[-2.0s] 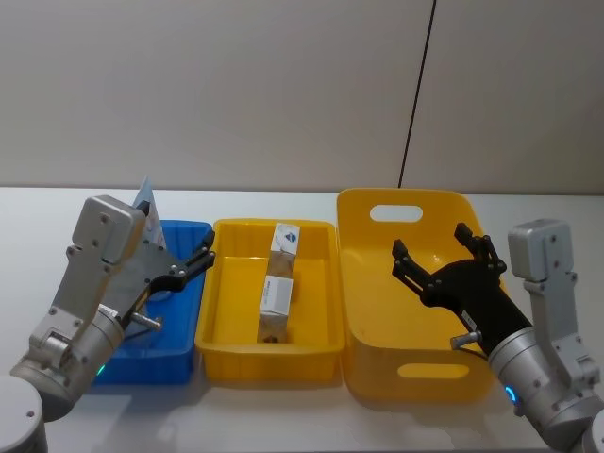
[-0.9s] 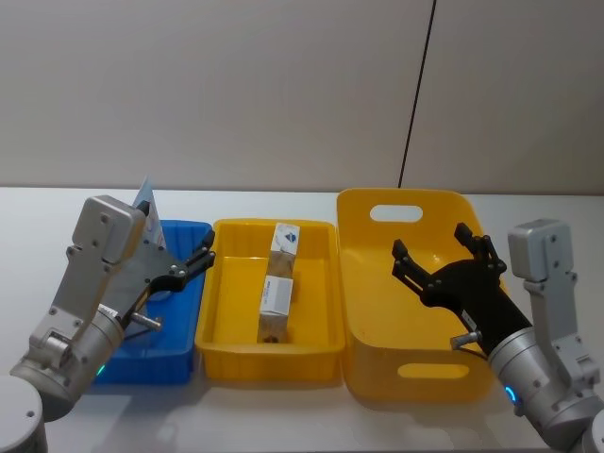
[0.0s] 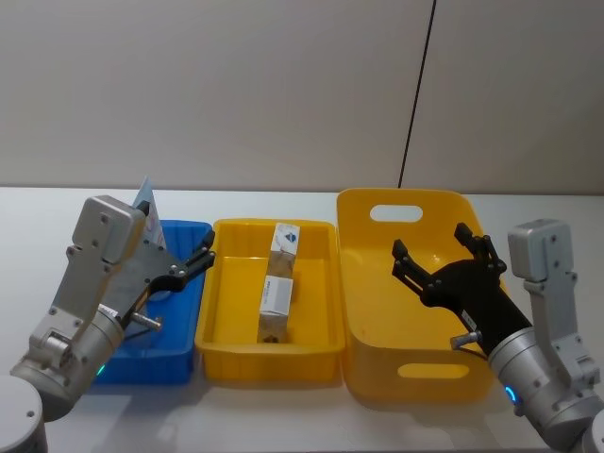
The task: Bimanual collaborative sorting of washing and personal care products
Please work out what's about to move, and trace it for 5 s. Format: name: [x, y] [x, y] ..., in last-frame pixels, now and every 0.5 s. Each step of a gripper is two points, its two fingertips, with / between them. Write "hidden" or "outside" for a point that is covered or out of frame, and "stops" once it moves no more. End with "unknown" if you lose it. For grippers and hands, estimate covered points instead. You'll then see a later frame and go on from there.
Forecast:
light blue and white cosmetic tube: [129, 292] [129, 292] [129, 292] [129, 292] [129, 292] [129, 292] [129, 292] [129, 292] [129, 292] [133, 287] [150, 266]
robot's left gripper: [146, 205]/[207, 235] [138, 201]/[200, 232] [97, 220]/[164, 248] [78, 246]/[147, 272] [84, 249]/[151, 274] [79, 254]/[145, 275] [86, 252]/[149, 273] [96, 254]/[144, 270] [111, 260]/[129, 265] [122, 259]/[130, 262] [145, 235]/[152, 239]

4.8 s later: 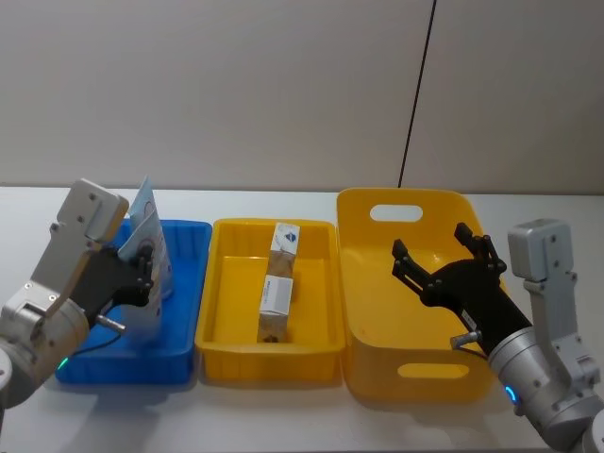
light blue and white cosmetic tube: [141, 279] [164, 245] [199, 202] [242, 171] [287, 147] [318, 135] [331, 130] [337, 140] [341, 152] [344, 161] [346, 168]
robot's left gripper: [135, 247]/[142, 251] [162, 211]/[169, 216] [199, 166]/[205, 173] [243, 132]/[248, 141] [291, 111]/[294, 121] [325, 94]/[327, 105] [335, 88]/[337, 99] [339, 94]/[341, 105] [346, 118]/[347, 128] [349, 125]/[350, 135] [350, 127]/[350, 137]
robot's right gripper: [398, 244]/[459, 226] [398, 244]/[459, 226] [398, 244]/[459, 226] [398, 244]/[459, 226] [398, 244]/[459, 226] [398, 244]/[459, 226] [398, 244]/[459, 226] [398, 244]/[459, 226] [398, 244]/[459, 226] [397, 240]/[458, 222] [390, 209]/[447, 186]

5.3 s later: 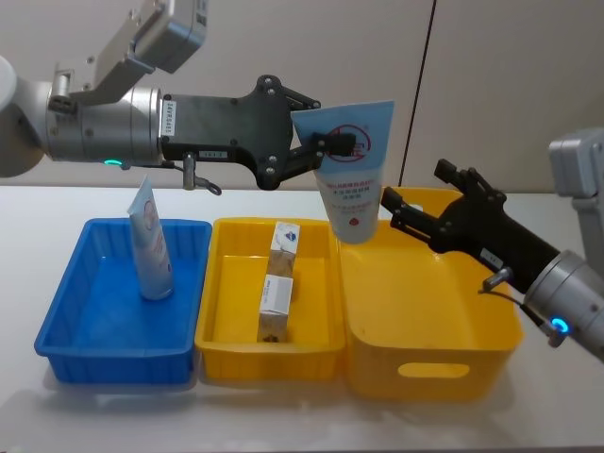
robot's left gripper: [350, 127]/[351, 138] [350, 127]/[351, 138] [350, 127]/[351, 138] [350, 127]/[351, 138] [350, 127]/[351, 138] [350, 127]/[351, 138] [350, 127]/[351, 138] [350, 127]/[351, 138] [350, 127]/[351, 138] [350, 127]/[351, 138] [354, 111]/[357, 155]
robot's right gripper: [387, 192]/[440, 163] [399, 197]/[439, 149] [430, 232]/[453, 166] [413, 244]/[431, 172] [389, 223]/[413, 152] [366, 213]/[391, 144] [344, 209]/[368, 142] [333, 210]/[356, 147] [334, 196]/[347, 161] [337, 189]/[344, 169] [339, 187]/[344, 173]

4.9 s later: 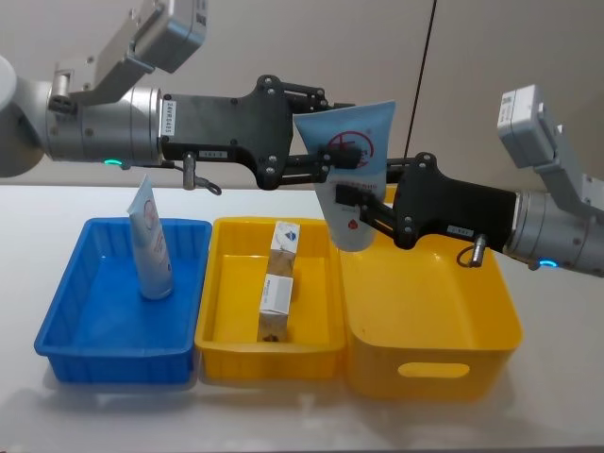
light blue and white cosmetic tube: [347, 173] [350, 166] [356, 159] [375, 149] [401, 150] [418, 172] [406, 210] [389, 245] [379, 245] [375, 245] [374, 245]
robot's left gripper: [354, 115]/[356, 151] [352, 96]/[357, 171] [324, 83]/[339, 163] [277, 69]/[304, 143] [239, 65]/[275, 131] [227, 66]/[266, 130] [223, 66]/[263, 129] stops
robot's right gripper: [339, 188]/[344, 173] [338, 183]/[344, 169] [346, 171]/[354, 159] [367, 158]/[378, 149] [397, 155]/[409, 148] [417, 175]/[430, 171] [405, 198]/[419, 195] [386, 207]/[425, 199] [378, 206]/[432, 194] [377, 180]/[433, 165] [362, 194]/[416, 172]

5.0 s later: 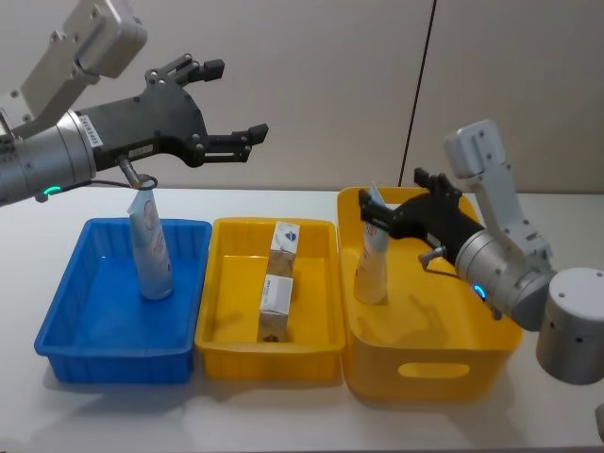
robot's right gripper: [362, 194]/[416, 172] [331, 237]/[380, 207] [297, 251]/[342, 216] [274, 260]/[316, 222] [267, 277]/[307, 239] [258, 285]/[298, 253] [250, 293]/[292, 268] [251, 299]/[294, 276] [254, 302]/[300, 281] stops

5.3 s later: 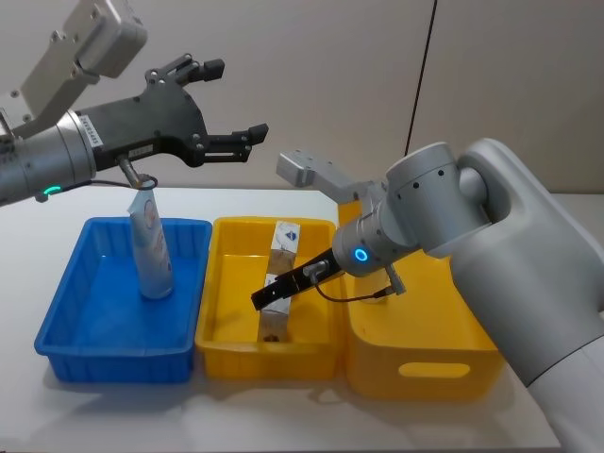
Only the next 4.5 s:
robot's right gripper: [256, 304]/[302, 283] [257, 289]/[304, 269] [257, 268]/[305, 249] [257, 279]/[305, 261] [257, 284]/[305, 266] [257, 286]/[305, 268] [254, 287]/[302, 269] [258, 263]/[308, 245] [269, 245]/[321, 224] [267, 255]/[318, 232]

